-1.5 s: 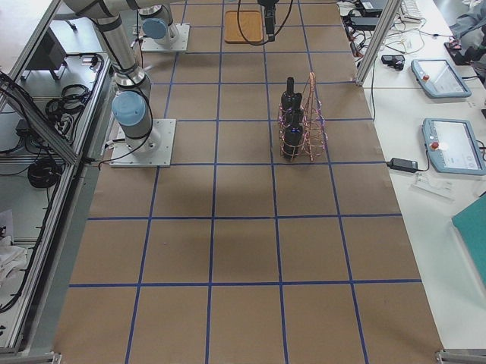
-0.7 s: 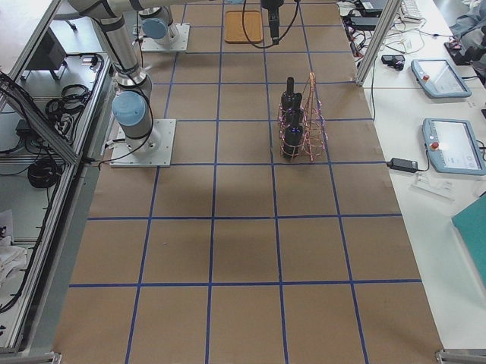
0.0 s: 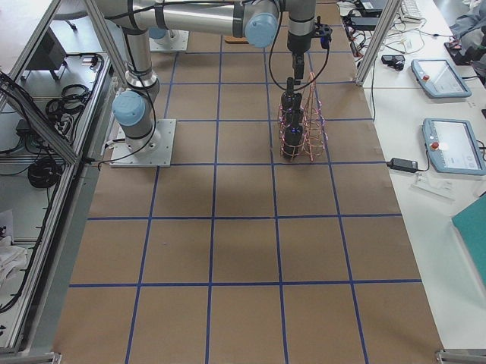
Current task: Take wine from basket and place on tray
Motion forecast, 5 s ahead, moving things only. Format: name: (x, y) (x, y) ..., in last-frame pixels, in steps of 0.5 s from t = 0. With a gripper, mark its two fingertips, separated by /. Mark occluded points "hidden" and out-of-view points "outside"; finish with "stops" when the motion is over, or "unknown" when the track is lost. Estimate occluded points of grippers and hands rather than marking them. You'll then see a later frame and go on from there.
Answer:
dark wine bottle: (294, 121) (294, 121) (294, 121) (294, 121) (280, 96) (269, 76) (260, 59) (251, 44) (241, 41) (230, 39) (226, 38)
robot's right gripper: (296, 67)/(297, 83) (296, 88)/(298, 103) (295, 97)/(296, 104) (297, 86)/(297, 91) (286, 58)/(287, 64) (259, 57)/(258, 62) (256, 43)/(254, 47) (250, 22)/(247, 27) (234, 18)/(231, 22) (227, 20)/(225, 24) (228, 13)/(223, 23)

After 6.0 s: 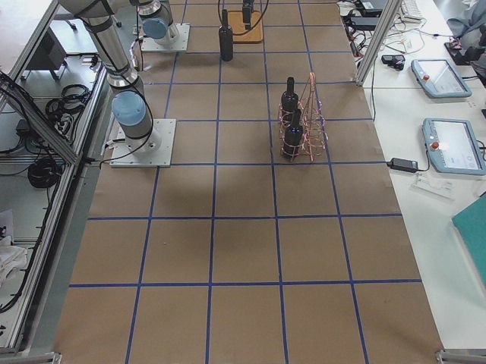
dark wine bottle: (226, 39) (226, 39) (226, 39) (226, 39) (226, 39) (226, 39) (226, 39) (227, 39) (228, 39) (234, 31) (239, 23)
robot's left gripper: outside outside/(227, 7) (232, 8)/(229, 17) (231, 13)/(228, 22) (229, 15)/(226, 23) (225, 16)/(223, 23) (225, 17)/(223, 23) (223, 18)/(222, 22) (223, 19)/(221, 22) (227, 13)/(226, 16) outside/(235, 3)
robot's right gripper: (251, 16)/(249, 31) (253, 30)/(253, 45) (254, 29)/(254, 44) (264, 29)/(264, 43) (264, 33)/(264, 46) (258, 30)/(258, 45) (256, 31)/(255, 45) (253, 31)/(253, 46) (251, 31)/(250, 45) (251, 28)/(249, 43) (257, 26)/(255, 42)

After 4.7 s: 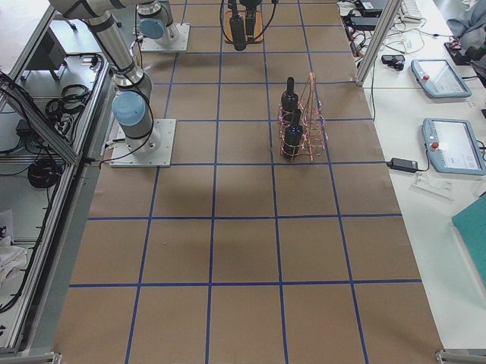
dark wine bottle: (237, 28) (240, 20) (244, 11) (245, 8) (245, 11) stops
robot's left gripper: (232, 8)/(231, 11) outside outside outside outside outside outside outside outside outside outside

